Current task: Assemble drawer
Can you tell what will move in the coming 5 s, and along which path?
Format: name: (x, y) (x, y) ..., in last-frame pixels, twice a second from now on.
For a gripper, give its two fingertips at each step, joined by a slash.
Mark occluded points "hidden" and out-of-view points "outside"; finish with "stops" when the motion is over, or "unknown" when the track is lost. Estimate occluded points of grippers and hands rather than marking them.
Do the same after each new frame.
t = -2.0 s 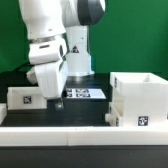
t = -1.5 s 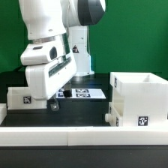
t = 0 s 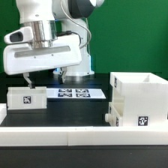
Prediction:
small white drawer with knob: (27, 98) (27, 98) (27, 98) (27, 98) (33, 98) (47, 94) (57, 92) (62, 93) (67, 95) (72, 96) (78, 97)
gripper: (34, 88)/(58, 84) (31, 90)/(53, 89) (33, 99)/(54, 97) (36, 99)/(53, 98) (47, 98)/(48, 98) (60, 95)/(61, 95) (73, 90)/(75, 89) (69, 93)/(70, 93) (69, 94)/(70, 94) (71, 94)/(71, 94) (72, 95)/(72, 95)

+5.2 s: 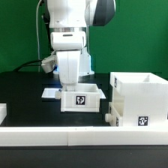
small white drawer with knob: (80, 97) (89, 100) (90, 100) (95, 101) (95, 102) (96, 100) (97, 100) (101, 100) (105, 100) (109, 100) (110, 100)
gripper: (71, 96)/(71, 95) (79, 98)/(79, 97) (79, 97)/(78, 97) (83, 98)/(83, 98) (83, 99)/(83, 98) (84, 97)/(83, 97) (85, 97)/(85, 97) (87, 98)/(87, 98) (92, 98)/(91, 97) (96, 98)/(96, 97) (96, 98)/(96, 97)

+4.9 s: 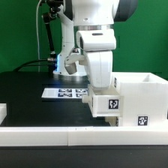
small white drawer with knob: (110, 100) (110, 100) (110, 100) (110, 100) (110, 100) (113, 100) (118, 99) (118, 100) (122, 100) (133, 100) (135, 100)
gripper: (96, 98)/(96, 97) (98, 100)/(95, 93) (97, 89)/(93, 82) (85, 87)/(82, 79) (80, 98)/(77, 88) (85, 106)/(82, 95) (96, 105)/(94, 93) (96, 106)/(93, 96) (97, 108)/(94, 99) (111, 108)/(105, 99) (106, 109)/(100, 99)

